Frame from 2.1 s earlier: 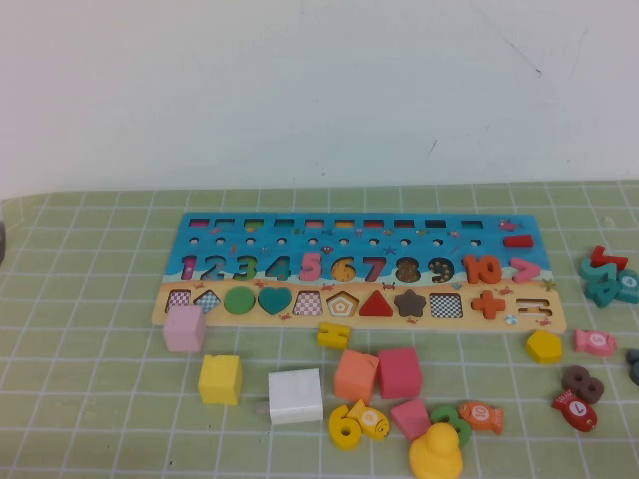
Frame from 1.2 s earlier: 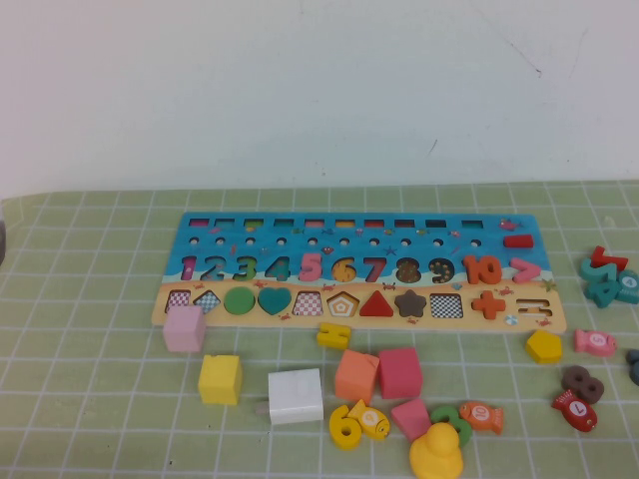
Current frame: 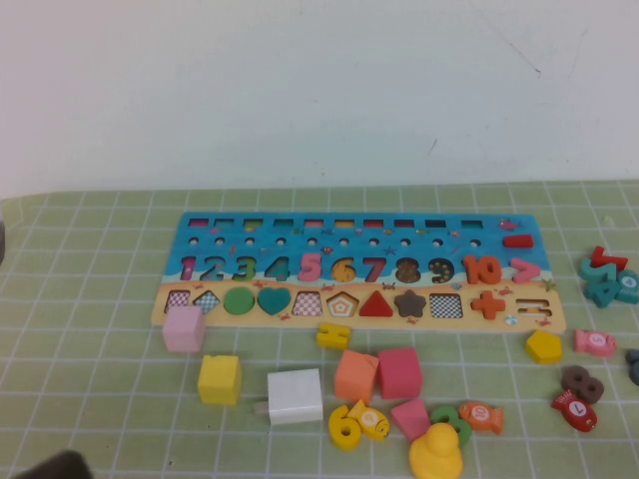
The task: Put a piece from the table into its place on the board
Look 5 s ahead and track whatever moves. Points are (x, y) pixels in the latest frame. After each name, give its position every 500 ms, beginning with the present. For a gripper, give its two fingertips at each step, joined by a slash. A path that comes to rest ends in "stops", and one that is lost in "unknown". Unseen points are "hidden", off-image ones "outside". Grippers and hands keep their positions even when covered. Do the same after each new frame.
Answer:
white charger plug: (294, 396) (294, 396) (294, 396) (294, 396) (294, 396) (291, 387) stops
robot's left gripper: (78, 470)/(78, 470) (177, 438)/(177, 438) (261, 434)/(261, 434) (337, 437)/(351, 472) (321, 421)/(345, 464) (322, 396)/(356, 432) (320, 404)/(351, 441) (318, 409)/(345, 443) (333, 347)/(355, 374) (332, 242)/(355, 266) (333, 246)/(349, 269)

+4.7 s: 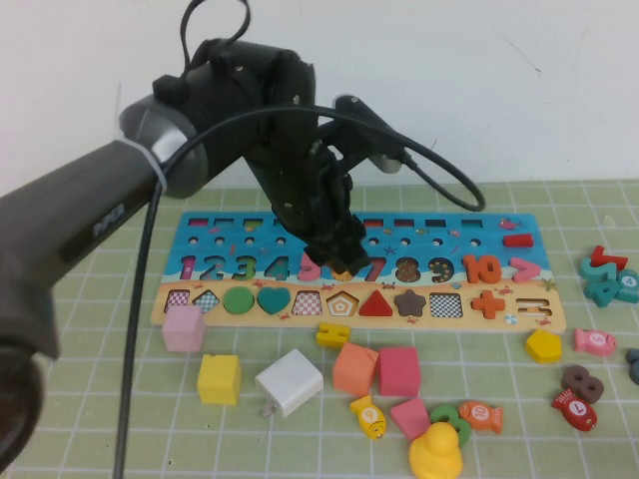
robot's left gripper: (322, 241)/(343, 263) (339, 239)/(353, 262) (335, 239)/(343, 265) (332, 249)/(339, 274) (334, 250)/(341, 275) (335, 249)/(344, 279) (335, 234)/(346, 268) (329, 192)/(330, 194) (270, 192)/(271, 192) (203, 346)/(203, 346) (78, 455)/(78, 455)

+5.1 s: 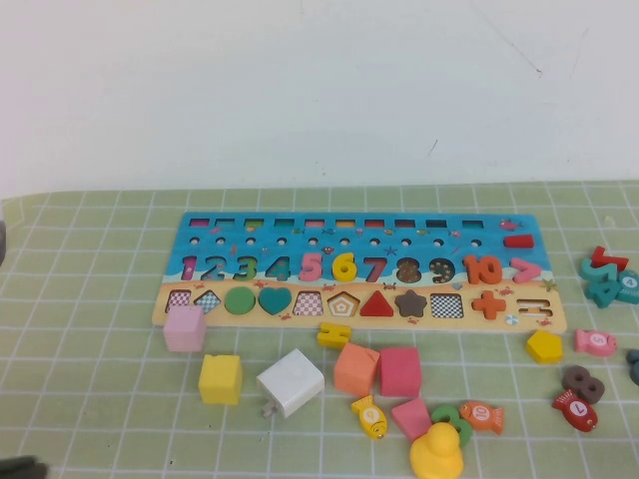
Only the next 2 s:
robot's left gripper: (32, 471)/(32, 471) outside outside outside outside

